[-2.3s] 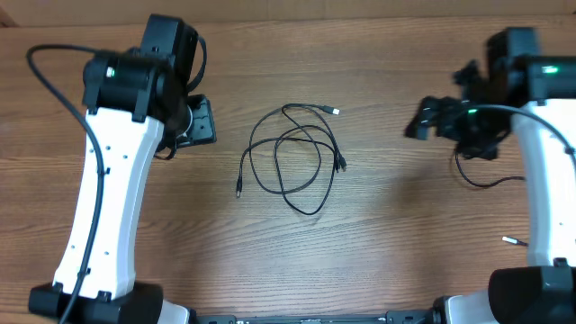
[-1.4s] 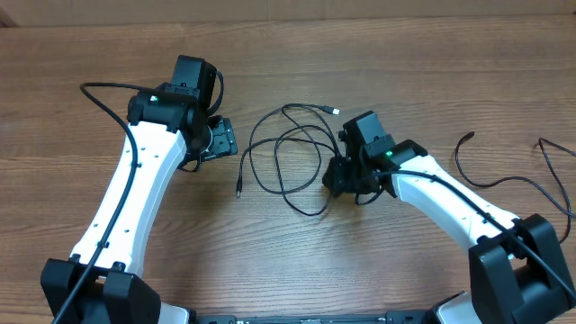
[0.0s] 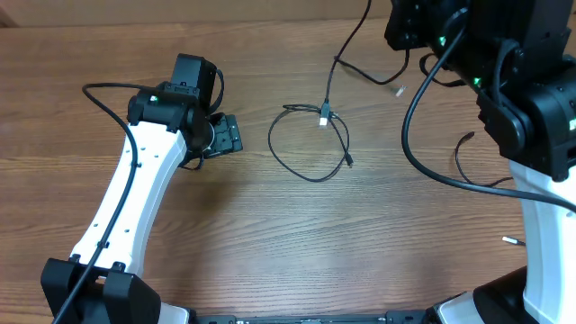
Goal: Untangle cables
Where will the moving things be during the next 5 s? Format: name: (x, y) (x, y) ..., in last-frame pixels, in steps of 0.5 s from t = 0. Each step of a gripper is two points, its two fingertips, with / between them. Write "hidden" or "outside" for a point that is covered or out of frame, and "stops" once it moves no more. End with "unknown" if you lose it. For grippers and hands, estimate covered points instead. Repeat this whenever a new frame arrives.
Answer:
long black cable with silver USB plug: (364, 56) (433, 74) (493, 116) (509, 159) (458, 175) (461, 172) (461, 172) (461, 173) (475, 177) (498, 185) (507, 192)
robot's right gripper: outside outside outside (553, 62)/outside (493, 60)/(536, 85) (453, 114)/(496, 133) (447, 140)/(485, 156) (451, 154)/(474, 164) (481, 166)/(481, 166) (526, 176)/(535, 187) (433, 118)/(455, 131)

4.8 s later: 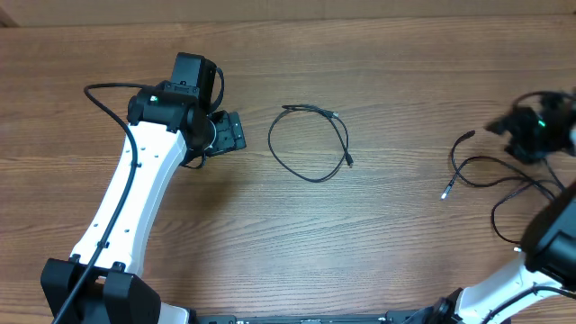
short thin black cable: (310, 141) (310, 141) (310, 141) (310, 141) (313, 140) (435, 117) (470, 111) (490, 110) (500, 115) (484, 137) (481, 142)
robot's left gripper: (199, 152)/(238, 140) (194, 152)/(236, 140) (192, 153)/(234, 141) (192, 153)/(234, 141) (192, 153)/(234, 141) (192, 153)/(234, 141) (192, 152)/(234, 141) (192, 152)/(234, 140) (192, 152)/(234, 140) (192, 152)/(234, 140) (184, 149)/(231, 140)
robot's right gripper: (485, 127)/(501, 145) (365, 126)/(394, 125) (319, 135)/(349, 123) (334, 136)/(338, 134) (360, 135)/(360, 135) (522, 64)/(522, 64) (558, 77)/(558, 77) outside outside (559, 86)/outside (471, 85)/(513, 100)

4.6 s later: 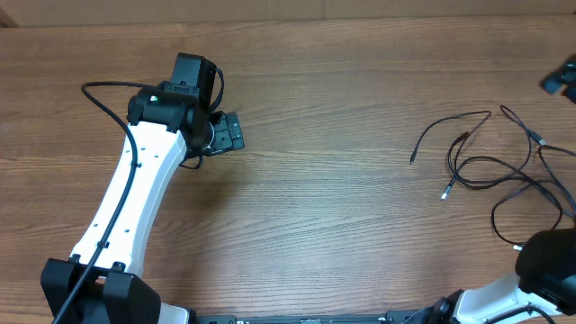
robot's left gripper: (191, 152)/(234, 140) (184, 148)/(230, 140) (170, 161)/(219, 154) (152, 180)/(204, 171) (140, 184)/(193, 170) (139, 191)/(192, 178) stops
robot's right gripper: (540, 84)/outside (461, 87)/(503, 100) (411, 116)/(457, 122) (403, 118)/(450, 125) (416, 137)/(465, 143) (421, 141)/(472, 147) (419, 149)/(469, 155) (435, 129)/(491, 130) (440, 158)/(497, 155) (432, 172)/(487, 168) (409, 184)/(459, 177)

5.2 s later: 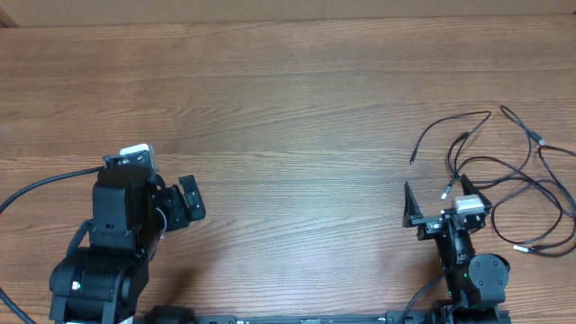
robot's left gripper: (140, 195)/(193, 181) (140, 195)/(193, 181) (140, 195)/(193, 181) (135, 179)/(187, 166) (139, 181)/(186, 172) (133, 180)/(185, 175) (157, 190)/(205, 190) stops

